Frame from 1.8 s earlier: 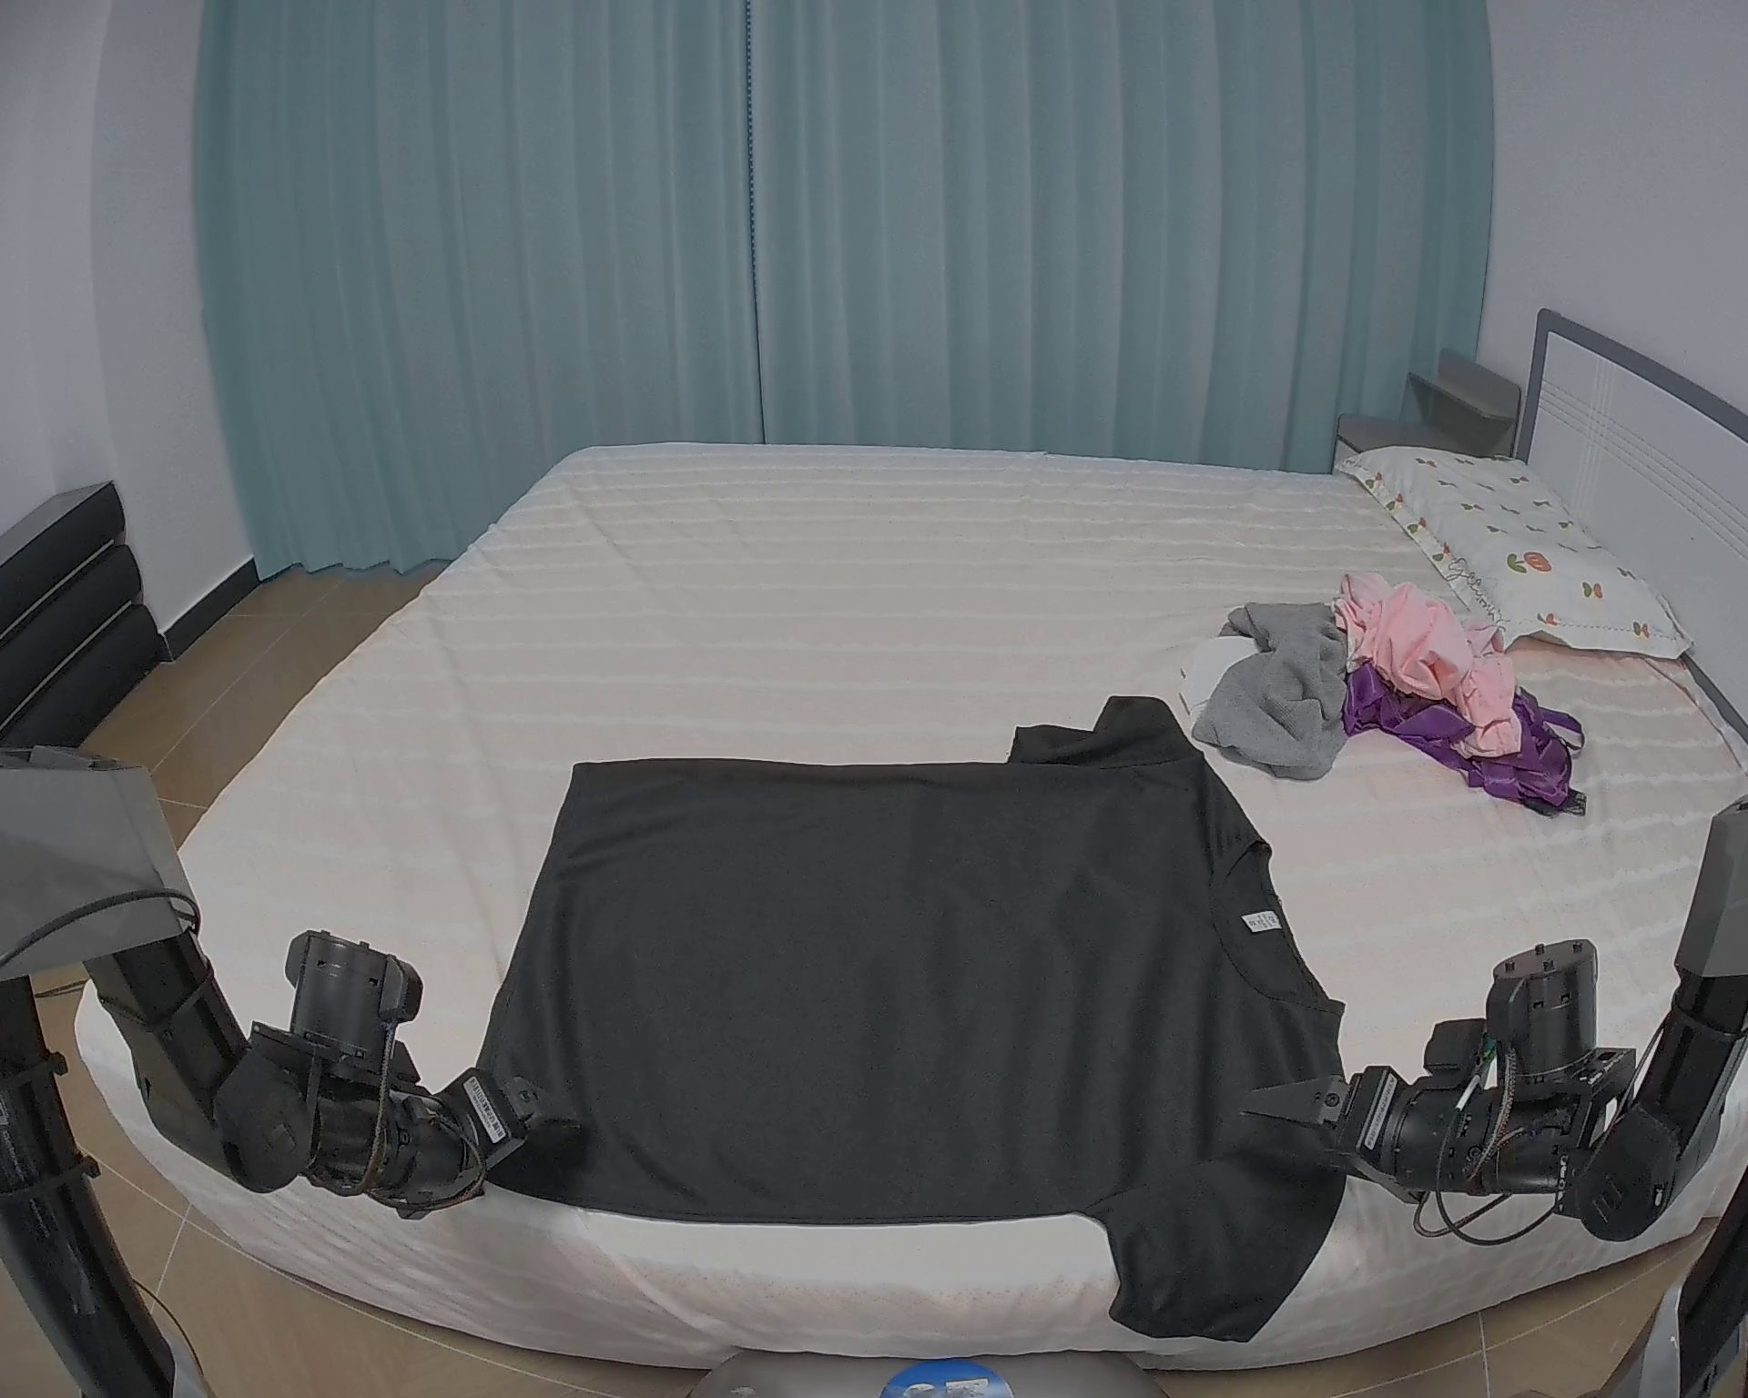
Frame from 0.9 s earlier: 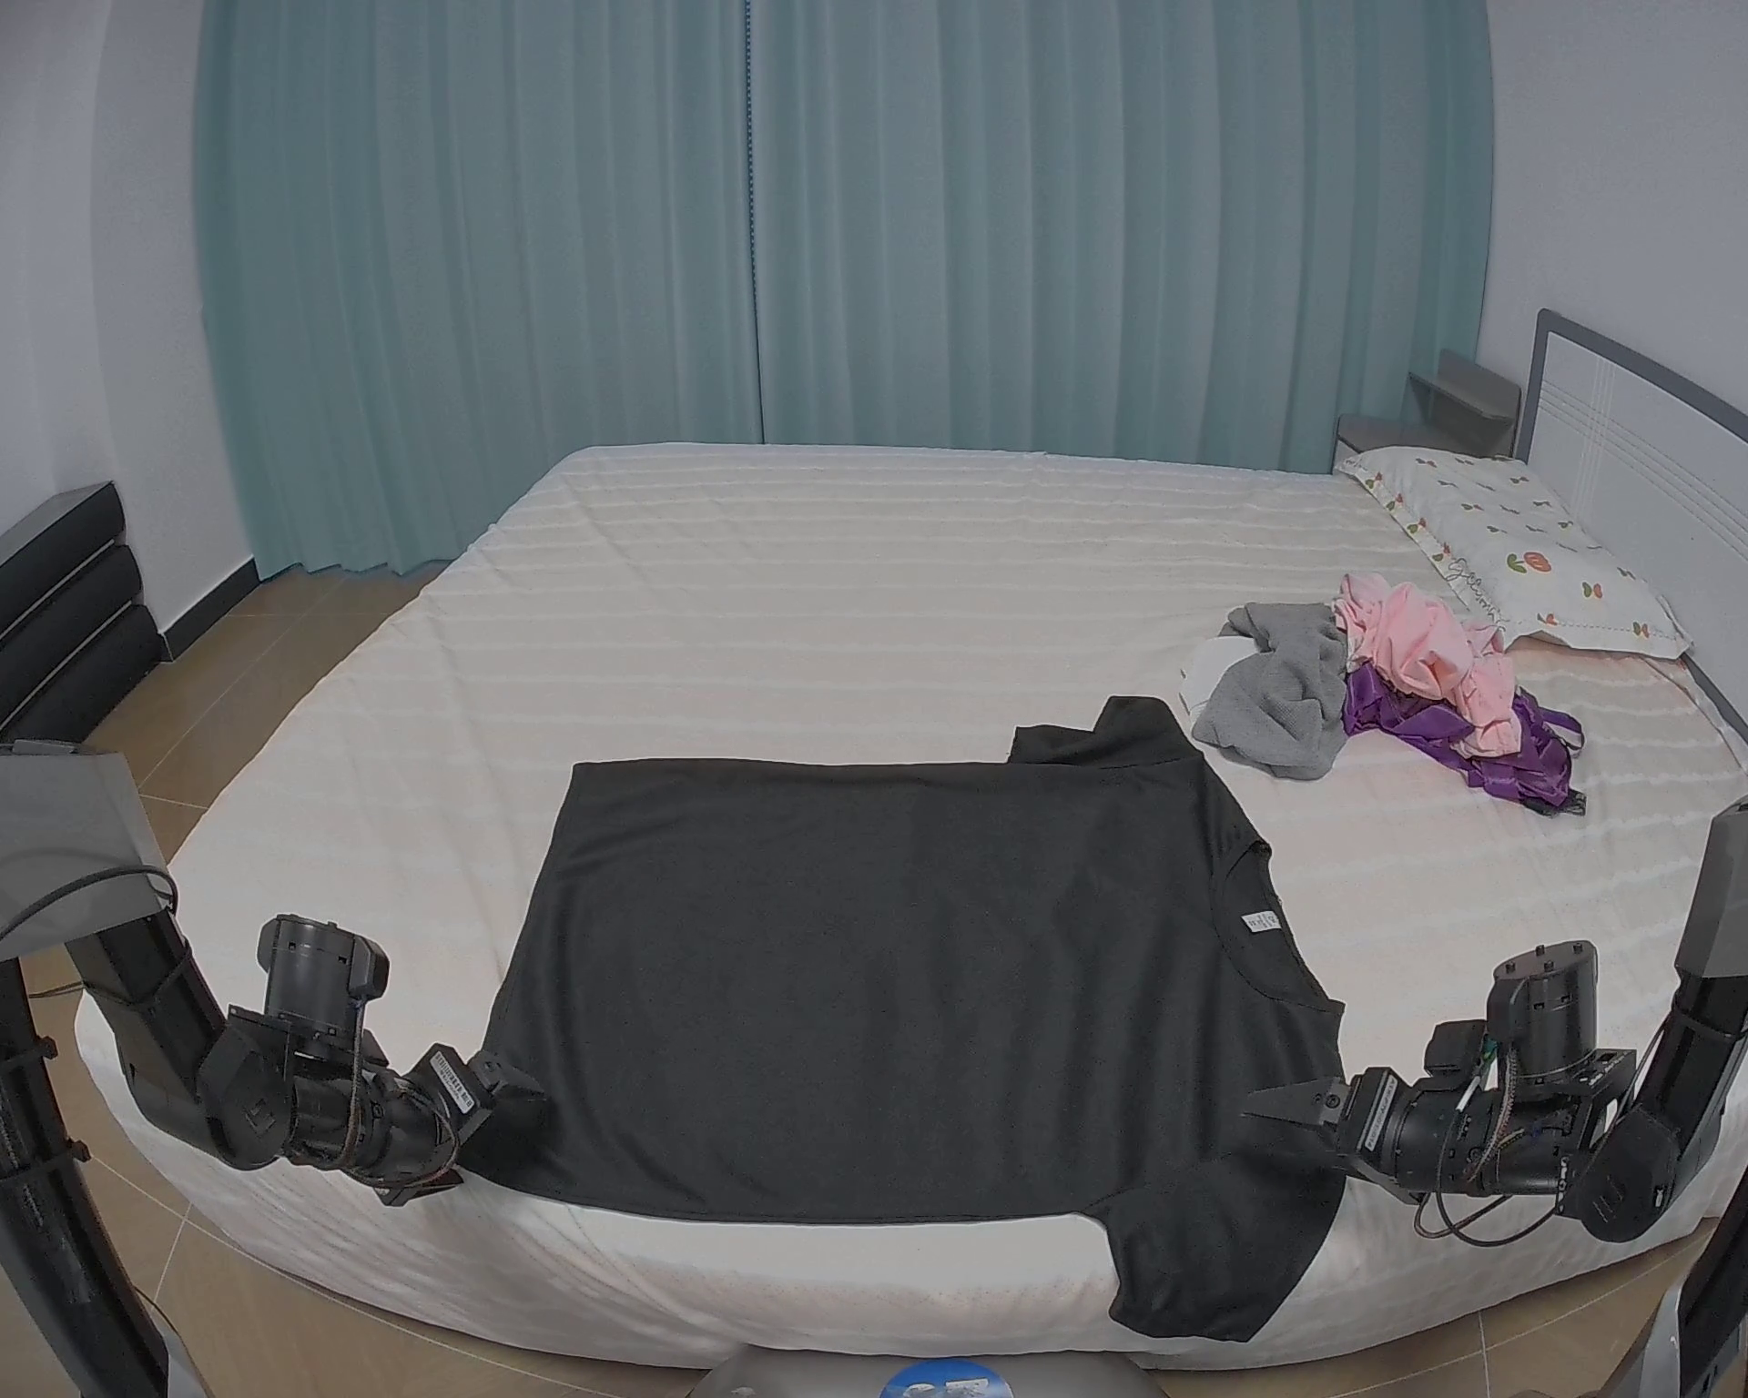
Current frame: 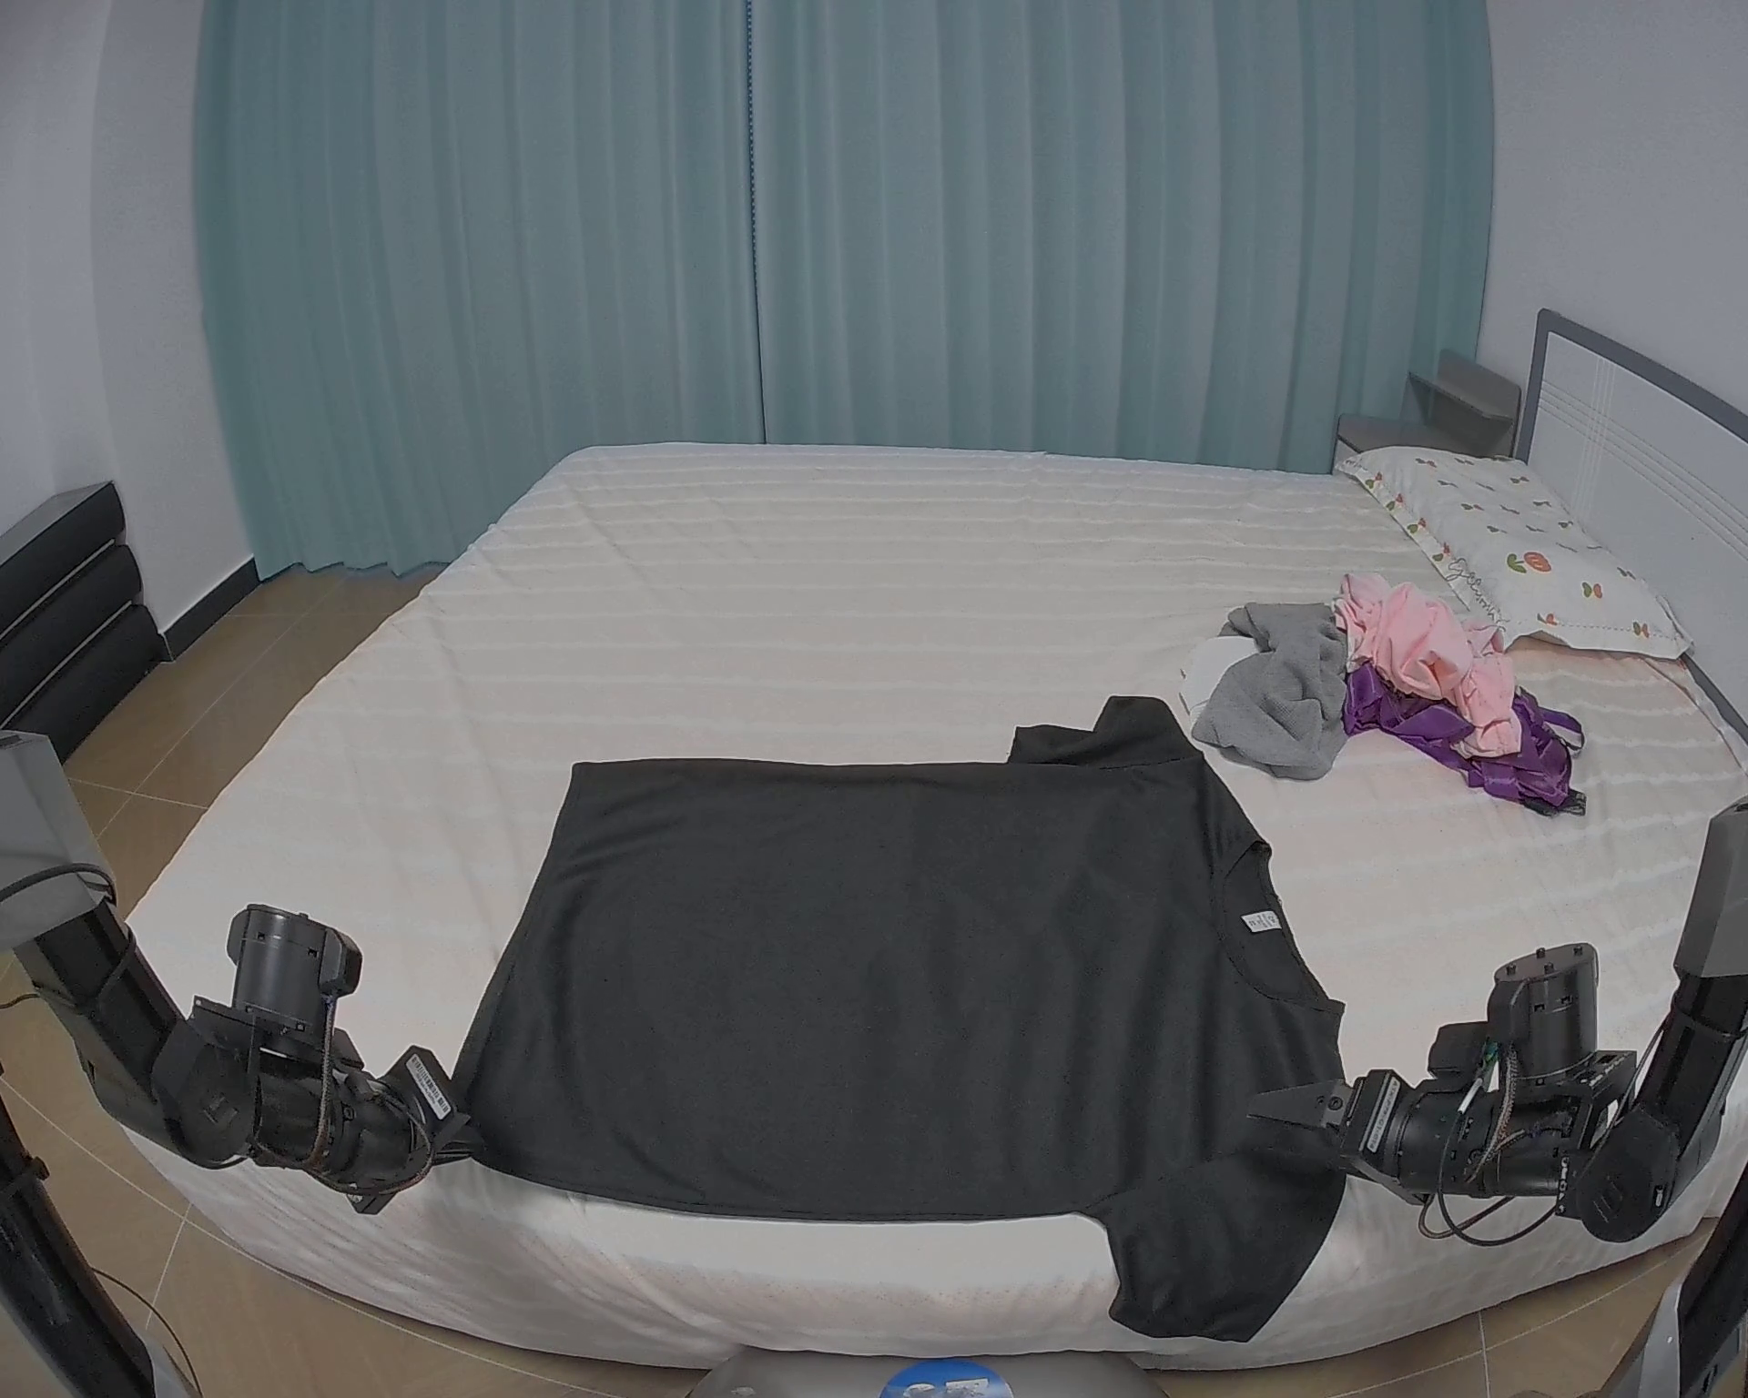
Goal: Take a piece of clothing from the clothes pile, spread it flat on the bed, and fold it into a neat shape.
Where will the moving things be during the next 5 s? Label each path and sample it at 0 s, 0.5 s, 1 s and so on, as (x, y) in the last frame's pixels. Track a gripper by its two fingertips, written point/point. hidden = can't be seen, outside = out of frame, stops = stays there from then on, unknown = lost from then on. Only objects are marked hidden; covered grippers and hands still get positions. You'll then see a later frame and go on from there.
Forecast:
robot's right gripper: (1258, 1107)/(1332, 1158) (1281, 1095)/(1359, 1143) (1317, 1104)/(1321, 1107) (1317, 1053)/(1320, 1056) (1296, 1035)/(1358, 1090) (1279, 1140)/(1347, 1172) (1255, 1164)/(1325, 1191) (1252, 1152)/(1322, 1180) (1239, 1162)/(1312, 1187) (1288, 1174)/(1292, 1175) (1323, 1165)/(1327, 1167)

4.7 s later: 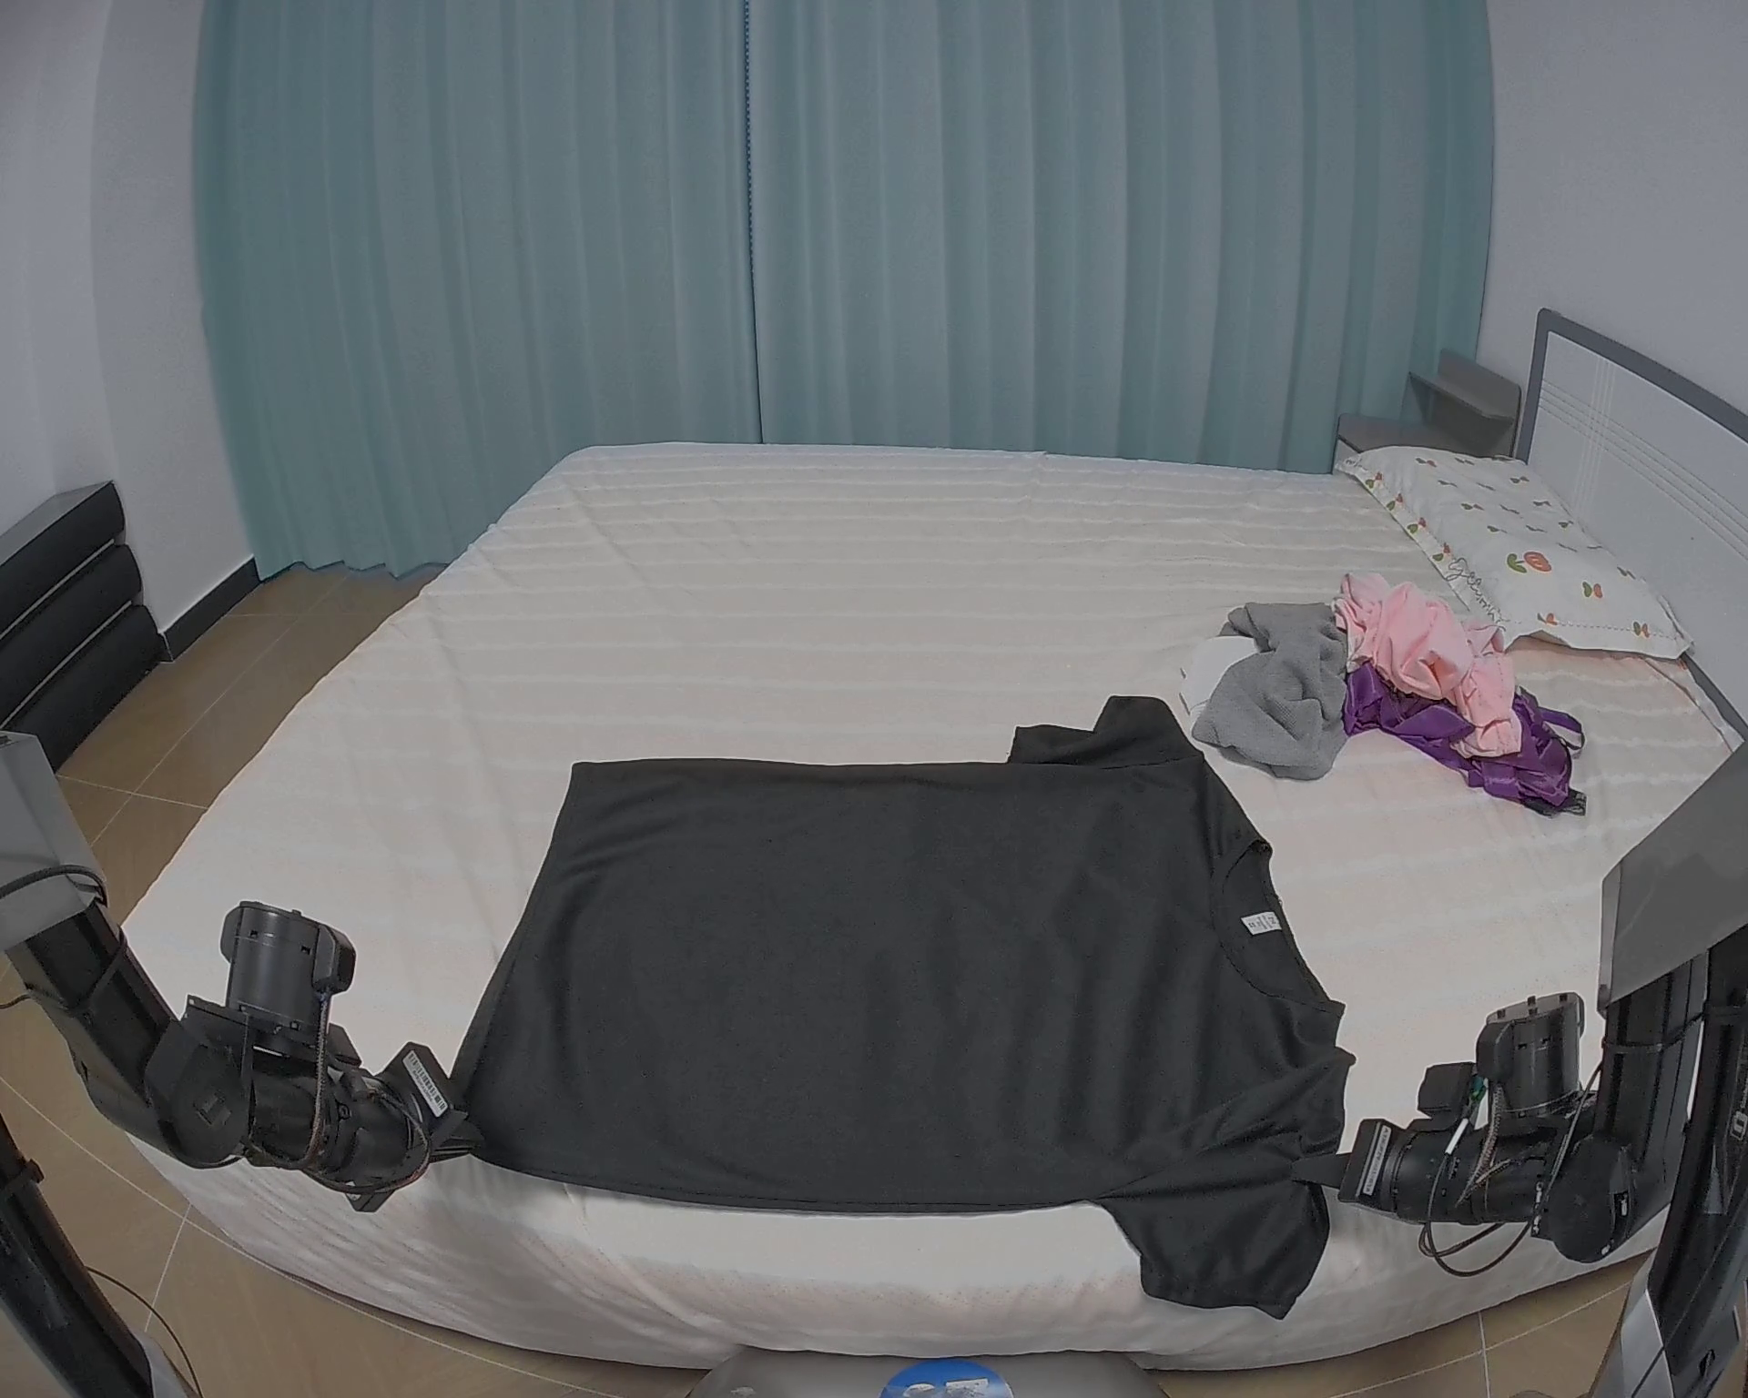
black T-shirt: (937, 994) (940, 1017) (943, 1041) (945, 1065) (945, 1077) (945, 1038) (945, 1004) (941, 1000) stops
robot's left gripper: (472, 1140)/(477, 1135) (459, 1157)/(464, 1153) (445, 1210)/(450, 1207) (435, 1253)/(441, 1251) (414, 1269)/(419, 1268) (418, 1146)/(424, 1143) (456, 1049)/(462, 1046) (499, 1036)/(505, 1032) (488, 1057)/(566, 1004) (469, 1088)/(554, 1006) (474, 1102)/(557, 1015)
robot's right gripper: (1299, 1172)/(1303, 1173) (1339, 1183)/(1342, 1184) (1381, 1209)/(1385, 1209) (1410, 1235)/(1414, 1234) (1426, 1235)/(1430, 1234) (1415, 1154)/(1419, 1154) (1363, 1046)/(1368, 1047) (1306, 1017)/(1311, 1018) (1250, 997)/(1320, 1018) (1257, 991)/(1330, 1046) (1240, 1021)/(1304, 1092)

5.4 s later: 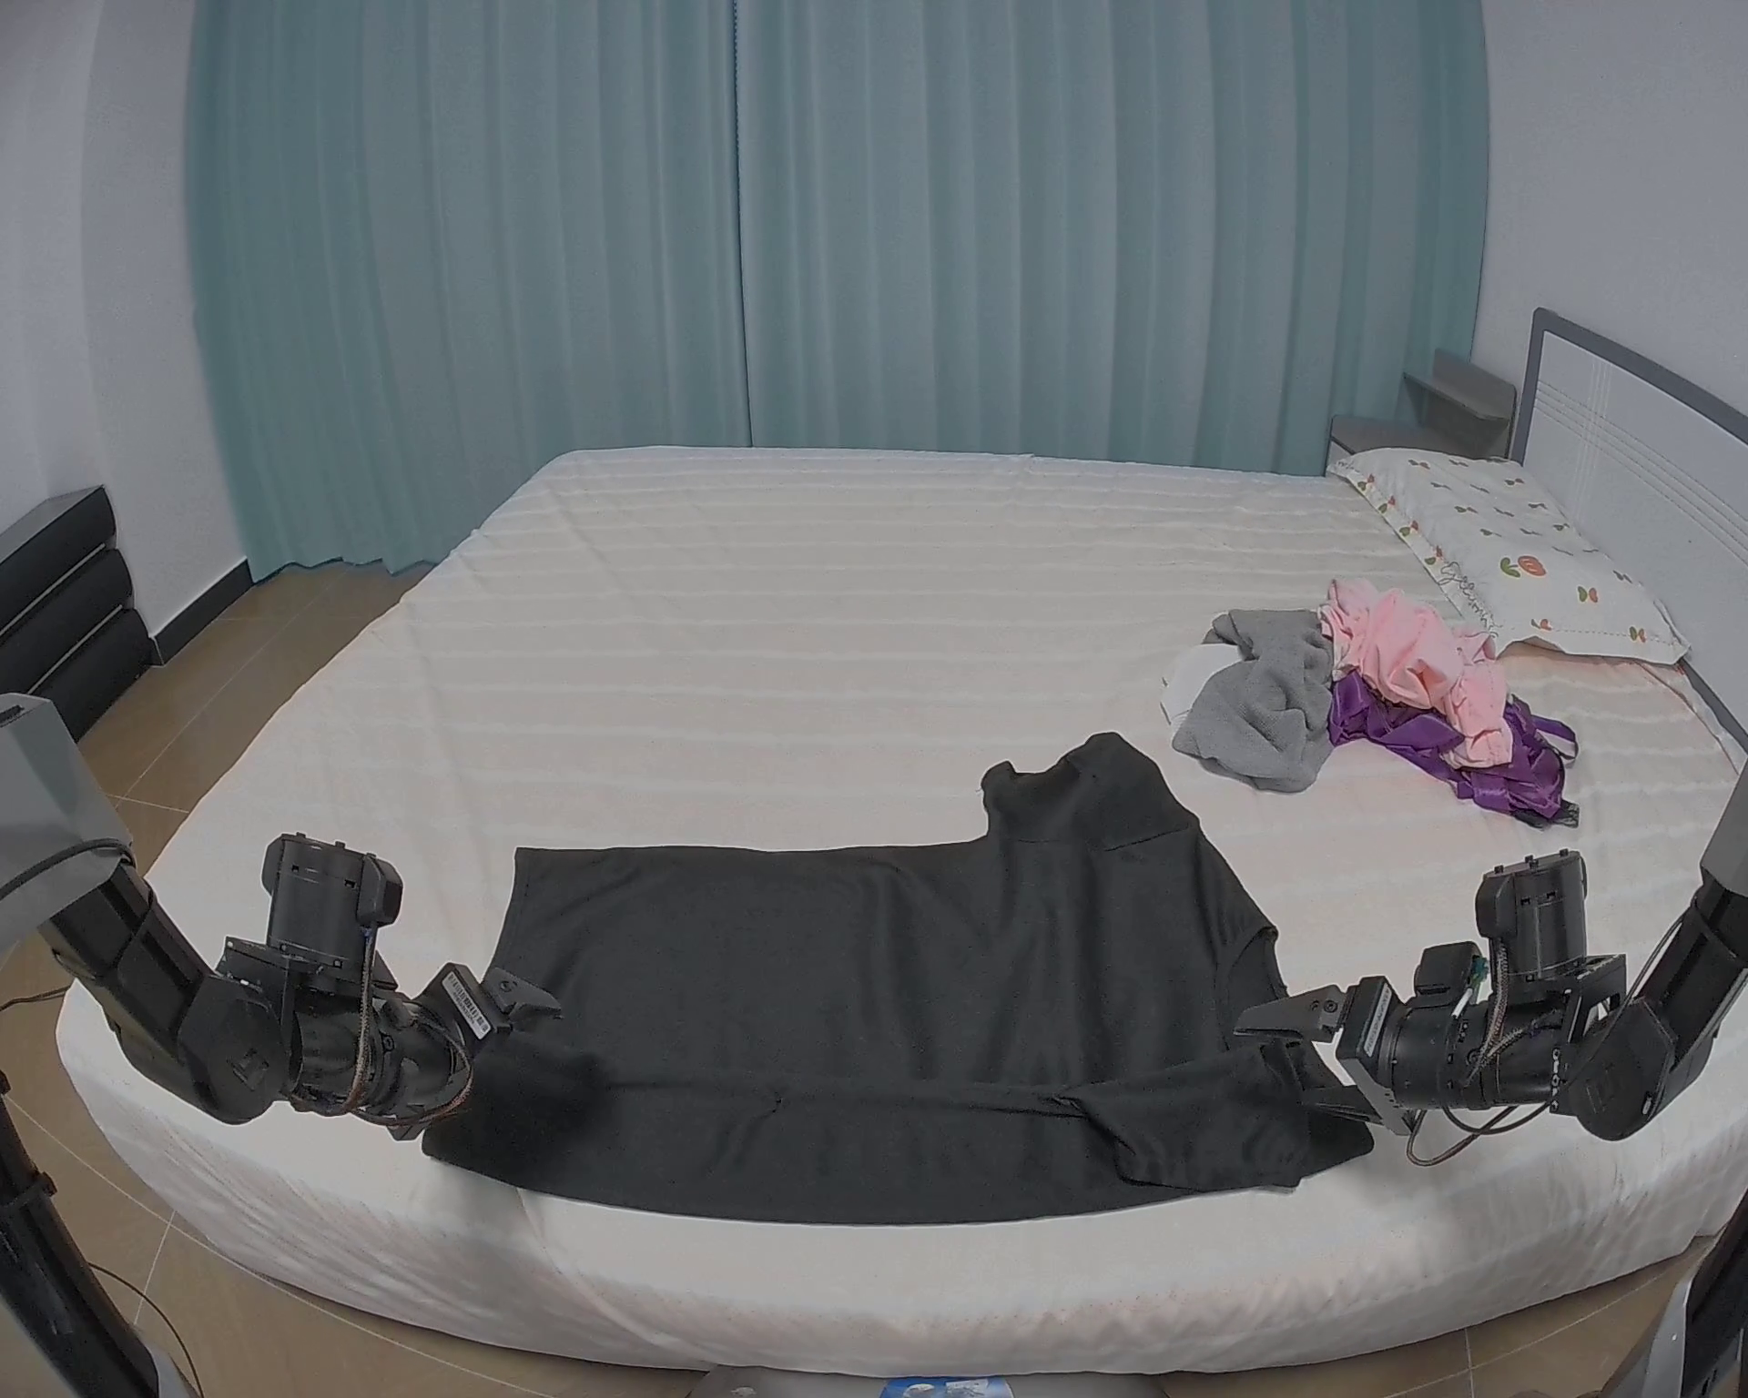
robot's left gripper: (471, 1095)/(554, 1008) (477, 1079)/(560, 992) (462, 1062)/(535, 972) (435, 1025)/(518, 943) (459, 1037)/(551, 974) (489, 1034)/(494, 1030) (461, 1043)/(466, 1039) (459, 1042)/(465, 1038) (459, 1042)/(465, 1038) (457, 1046)/(462, 1042) (436, 1054)/(442, 1051)
robot's right gripper: (1244, 1025)/(1308, 1096) (1243, 1034)/(1309, 1103) (1254, 1027)/(1319, 1097) (1273, 1008)/(1335, 1078) (1286, 1017)/(1351, 1078) (1291, 1022)/(1363, 1076) (1271, 1003)/(1344, 1048) (1233, 1040)/(1312, 1061) (1231, 1063)/(1303, 1077) (1283, 1074)/(1287, 1075) (1327, 1064)/(1331, 1065)

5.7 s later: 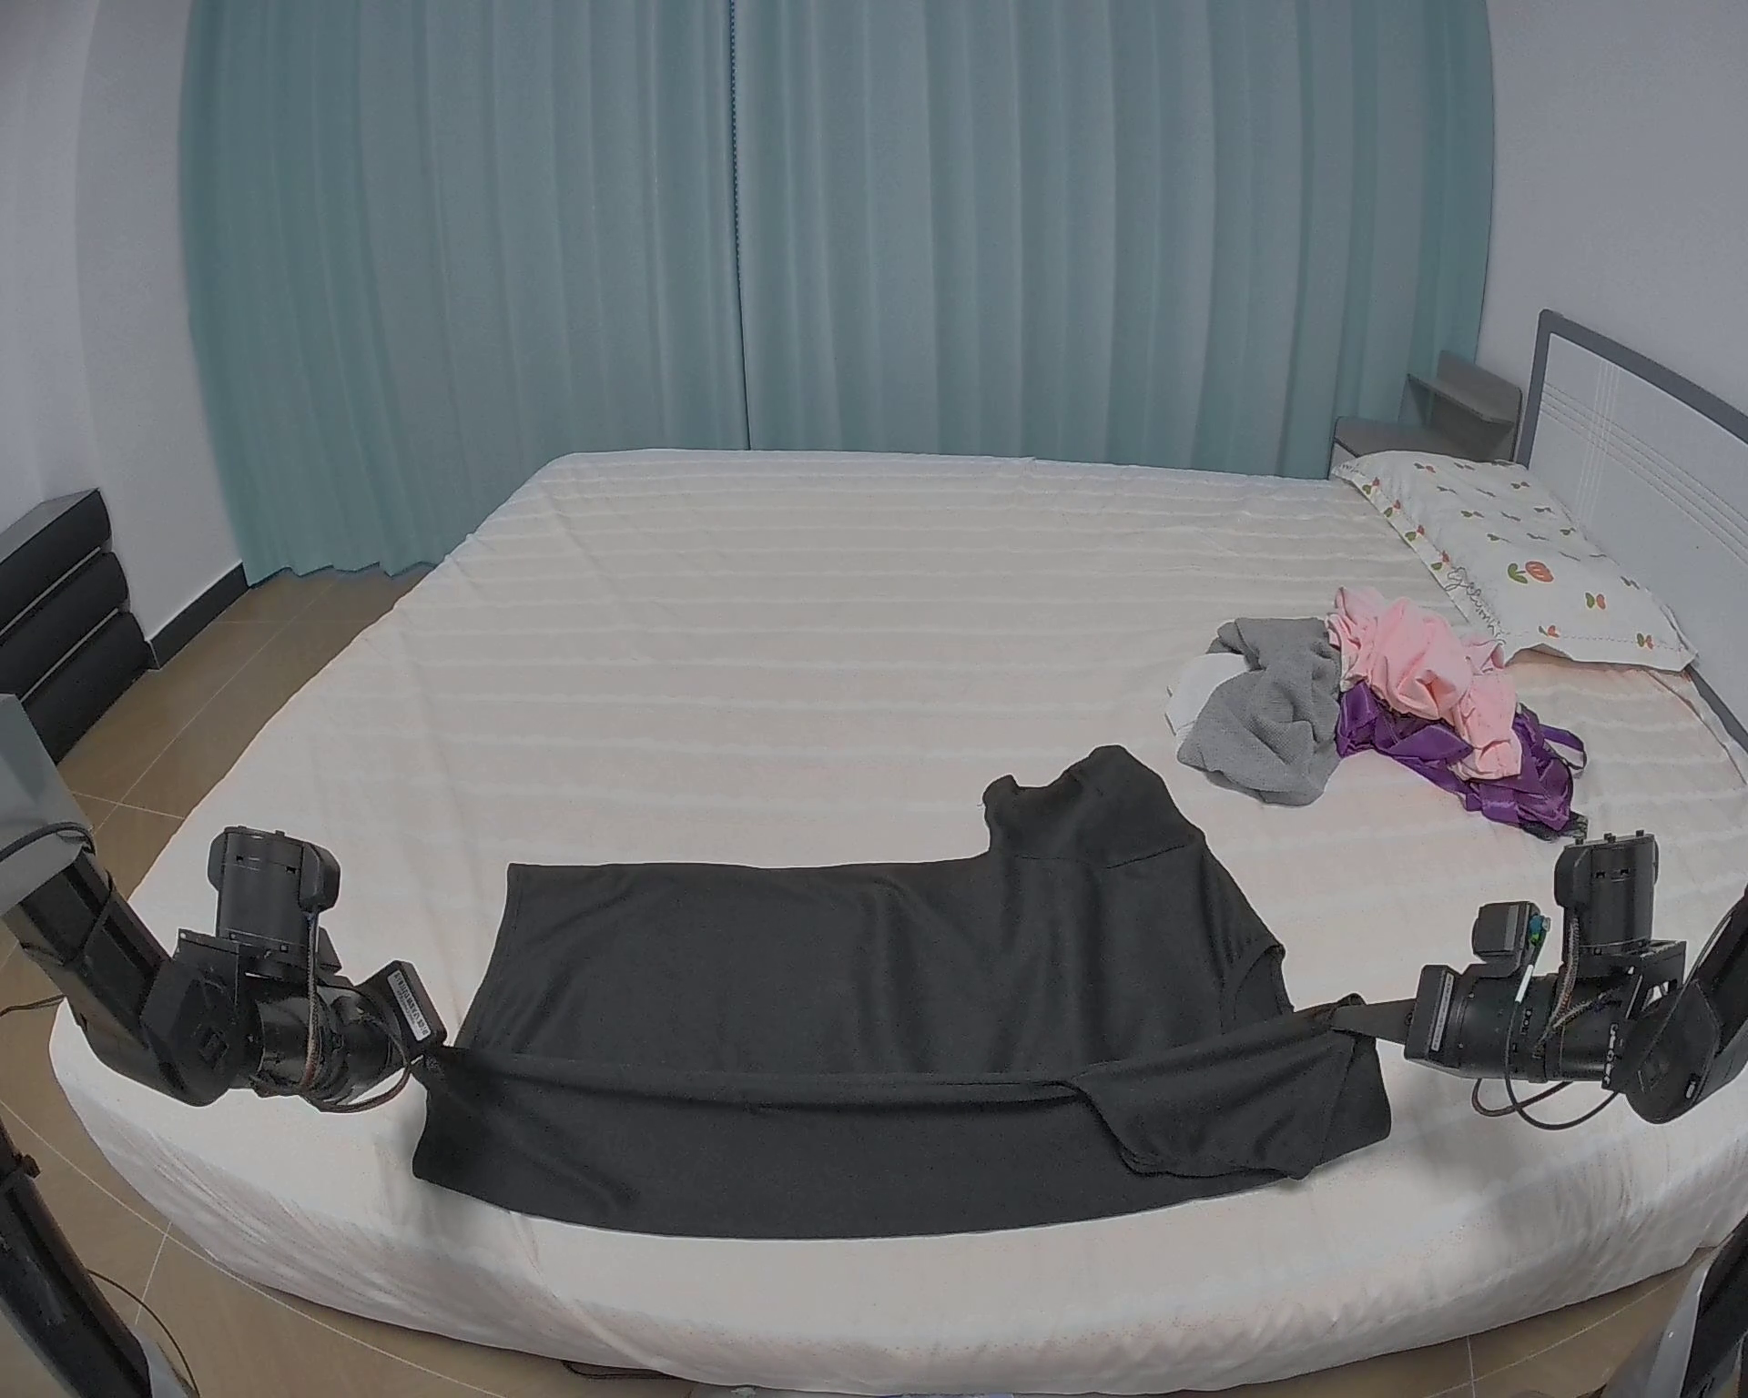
robot's left gripper: (426, 1038)/(432, 1035) (460, 1043)/(466, 1039) (450, 1072)/(523, 1022) (421, 993)/(508, 924) (474, 908)/(549, 833) (488, 845)/(548, 775) (498, 892)/(559, 824) (516, 861)/(520, 856) (506, 850)/(510, 846) (508, 860)/(511, 856) (508, 869)/(512, 865)
robot's right gripper: (1340, 1019)/(1344, 1021) (1302, 1016)/(1305, 1017) (1252, 1016)/(1309, 1041) (1263, 950)/(1314, 1016) (1251, 977)/(1304, 1041) (1242, 1000)/(1296, 1062) (1240, 1002)/(1293, 1062) (1242, 987)/(1297, 1044) (1230, 932)/(1292, 989) (1168, 854)/(1241, 909) (1133, 812)/(1209, 869)

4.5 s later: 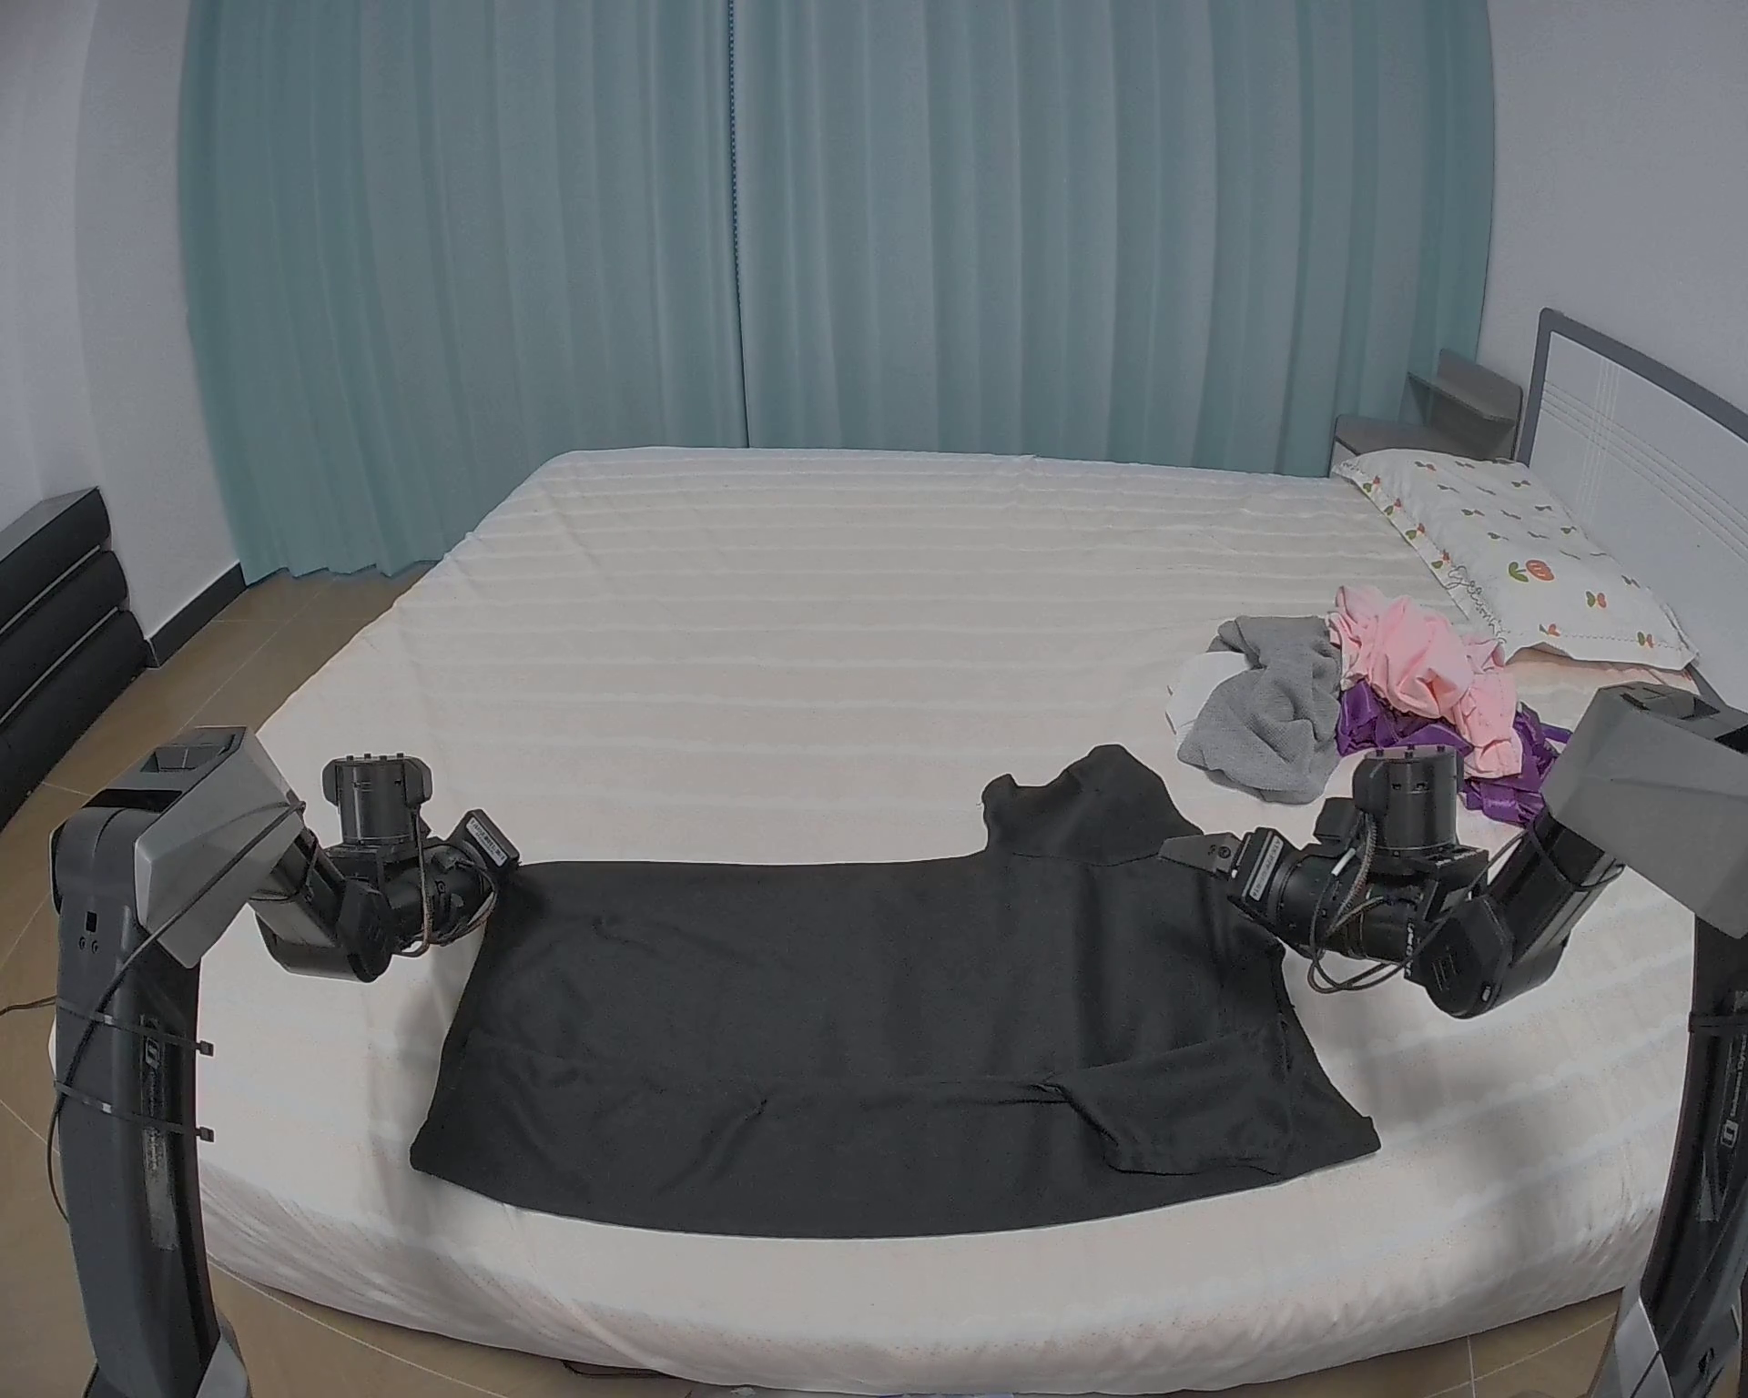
robot's left gripper: (508, 860)/(511, 856) (508, 869)/(512, 865) (509, 879)/(512, 874) (509, 879)/(512, 874) (509, 878)/(512, 873) (509, 876)/(512, 872) (503, 861)/(506, 857) (485, 837)/(489, 833) (480, 823)/(483, 819) (479, 834)/(482, 829) (469, 848)/(472, 844)
robot's right gripper: (1168, 854)/(1241, 909) (1133, 812)/(1209, 869) (1131, 774)/(1205, 828) (1136, 785)/(1213, 828) (1145, 799)/(1220, 842) (1189, 829)/(1193, 831) (1212, 822)/(1216, 824) (1230, 803)/(1234, 806) (1245, 781)/(1249, 784) (1256, 796)/(1259, 799) (1275, 848)/(1279, 851)

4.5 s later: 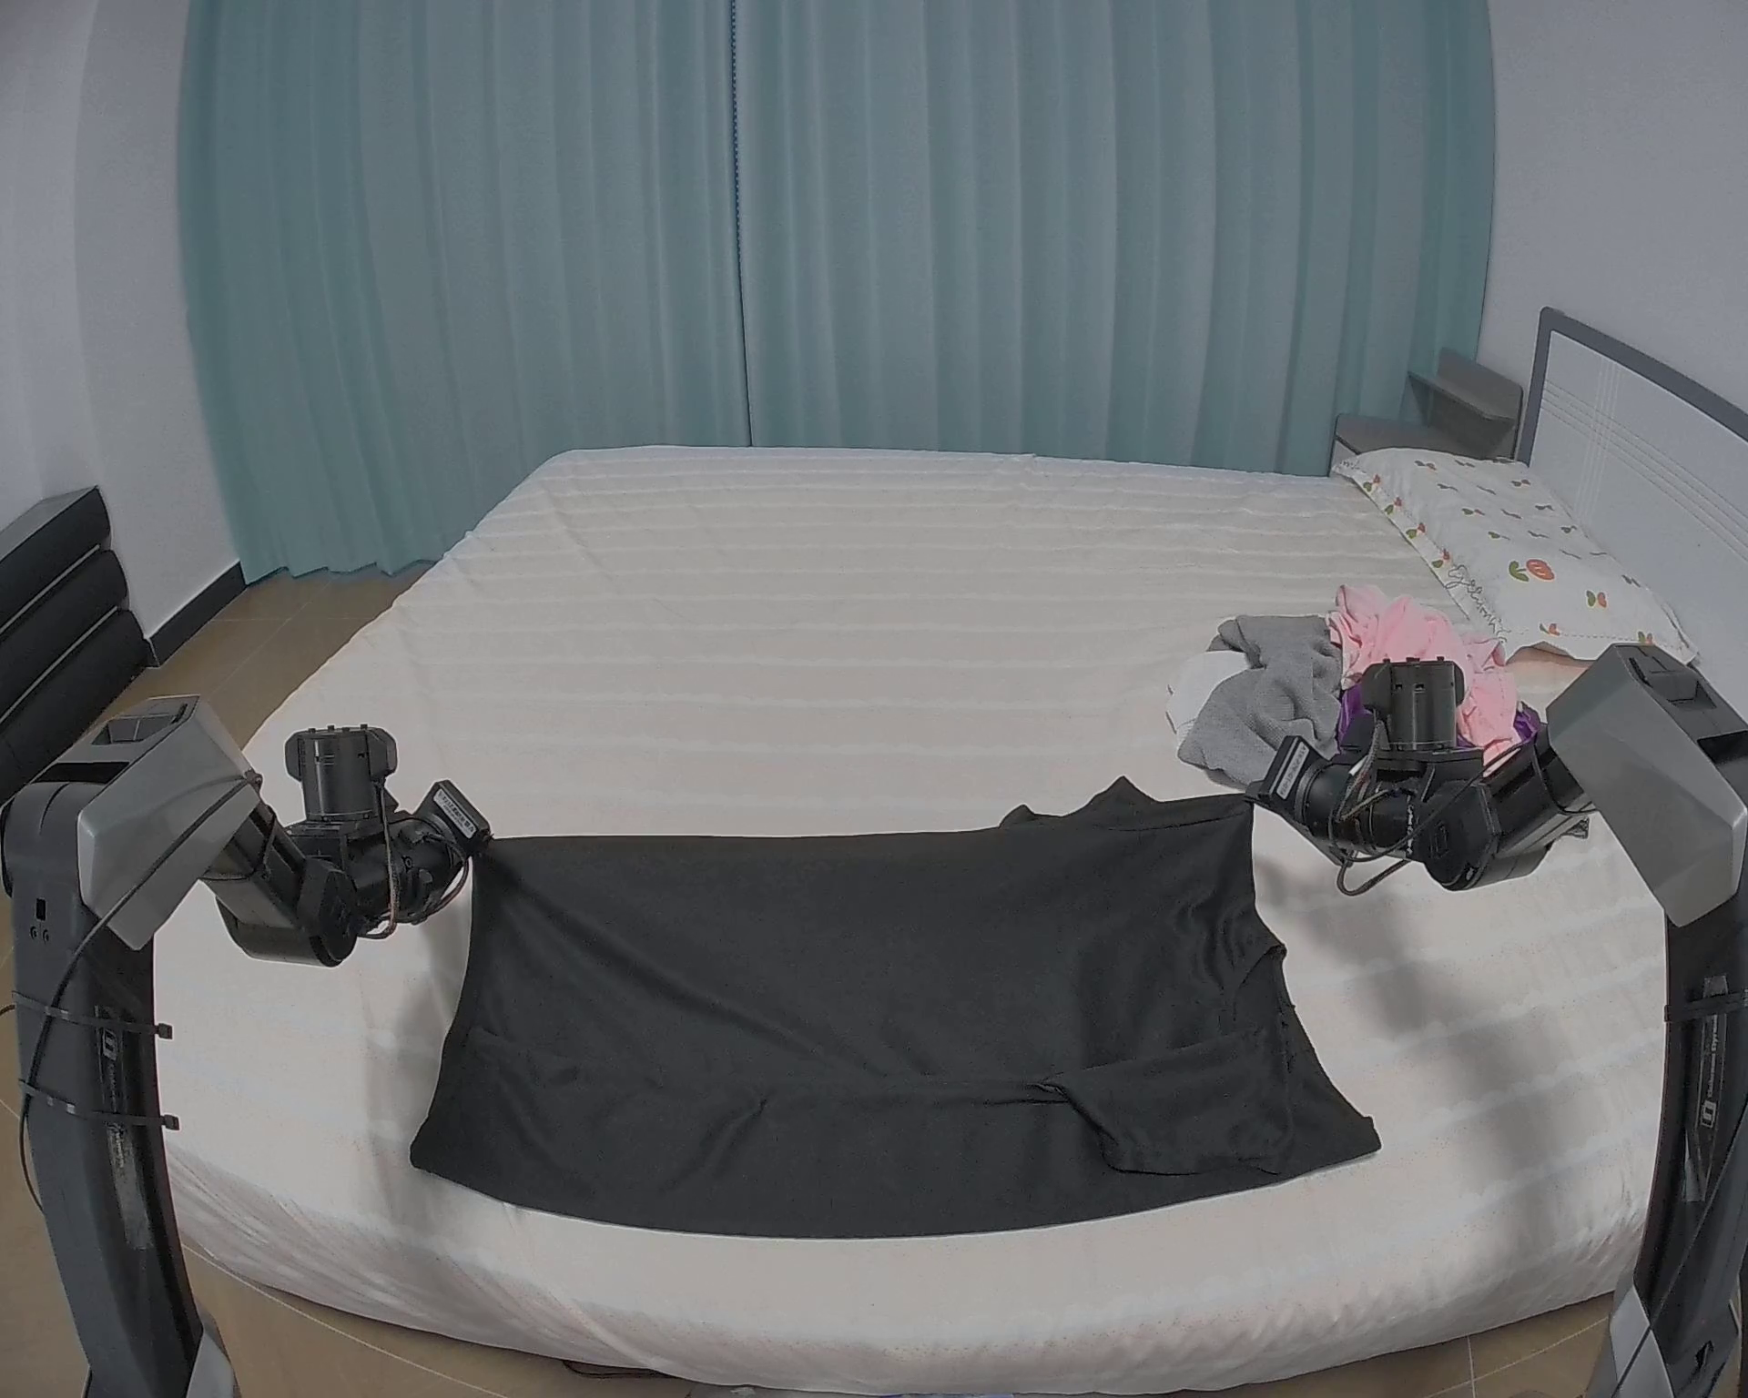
black T-shirt: (893, 1021) (895, 1042) (897, 1063) stops
robot's left gripper: (479, 834)/(482, 829) (469, 848)/(472, 844) (455, 888)/(459, 884) (448, 945)/(452, 941) (452, 985)/(456, 982) (451, 1015)/(462, 1007) (415, 996)/(489, 937) (452, 967)/(526, 906) (483, 949)/(487, 946) (464, 919)/(468, 915) (457, 923)/(461, 919)
robot's right gripper: (1256, 796)/(1259, 799) (1275, 848)/(1279, 851) (1303, 895)/(1307, 899) (1313, 962)/(1317, 965) (1313, 1011)/(1317, 1014) (1308, 1028)/(1318, 1034) (1269, 939)/(1333, 997) (1252, 923)/(1309, 995) (1251, 932)/(1309, 1004) (1259, 923)/(1320, 993) (1233, 911)/(1295, 981)

